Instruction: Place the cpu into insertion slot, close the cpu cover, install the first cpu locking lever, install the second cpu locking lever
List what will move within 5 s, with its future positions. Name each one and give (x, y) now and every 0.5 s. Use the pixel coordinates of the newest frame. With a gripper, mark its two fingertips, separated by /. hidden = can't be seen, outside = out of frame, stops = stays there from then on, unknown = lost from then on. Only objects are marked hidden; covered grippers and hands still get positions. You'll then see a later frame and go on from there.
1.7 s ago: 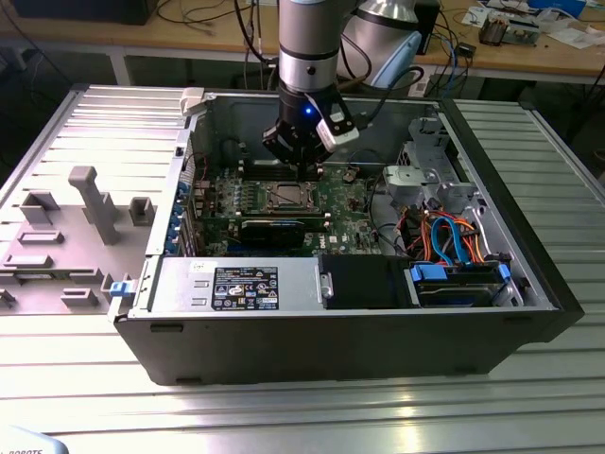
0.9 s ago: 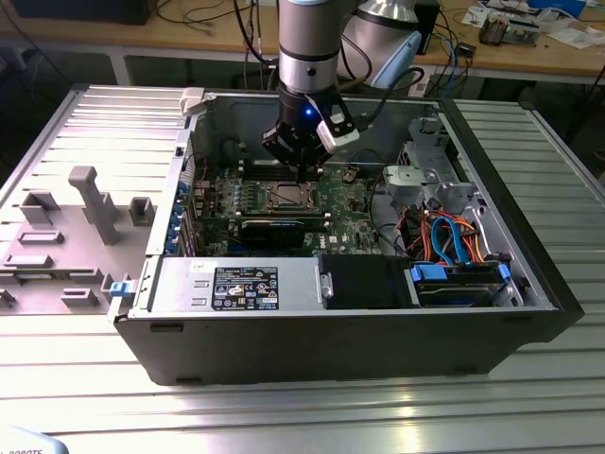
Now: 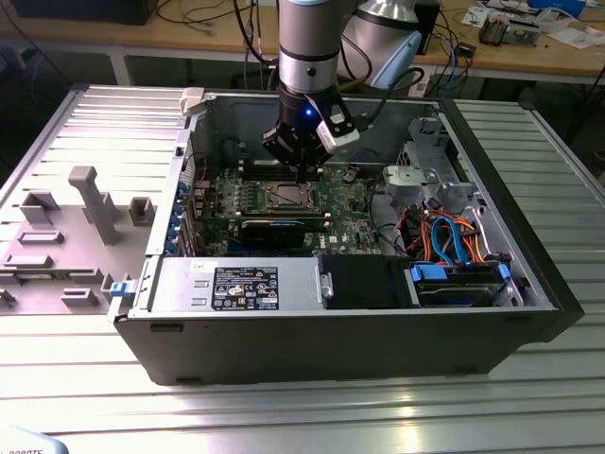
gripper: (301, 181)/(301, 181) (302, 183)/(301, 183) (302, 182)/(301, 182) (302, 180)/(302, 180) (302, 183)/(302, 183) (302, 187)/(302, 187) (302, 188)/(302, 188) (302, 188)/(302, 188) (302, 188)/(302, 188) (299, 190)/(298, 190) (296, 193)/(296, 193)

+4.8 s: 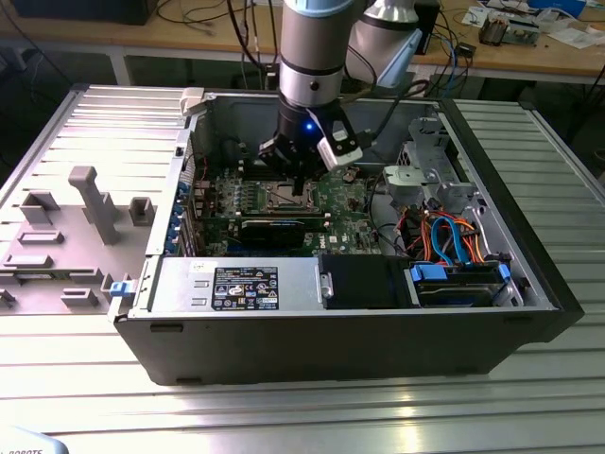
gripper: (298, 192)/(297, 192) (294, 195)/(294, 195) (294, 196)/(293, 196) (294, 196)/(293, 196) (294, 196)/(293, 196) (293, 196)/(292, 196) (291, 197)/(291, 197) (286, 197)/(286, 197) (281, 199)/(280, 199) (277, 202)/(277, 202) (275, 204)/(275, 204)

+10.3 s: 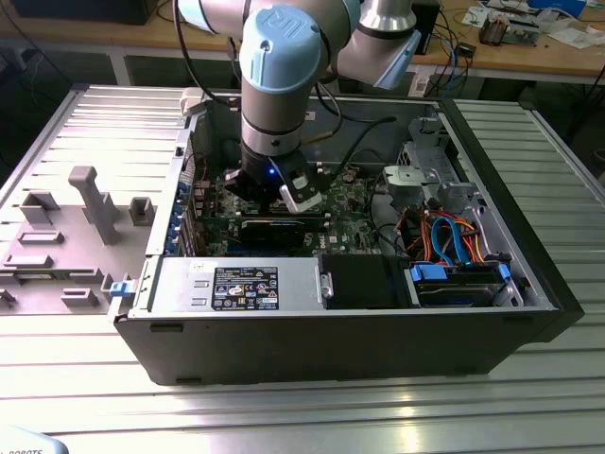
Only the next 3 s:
gripper: (265, 209)/(264, 209) (264, 208)/(263, 208) (263, 208)/(263, 208) (263, 207)/(262, 207) (262, 202)/(262, 202) (262, 198)/(261, 198) (261, 197)/(261, 197)

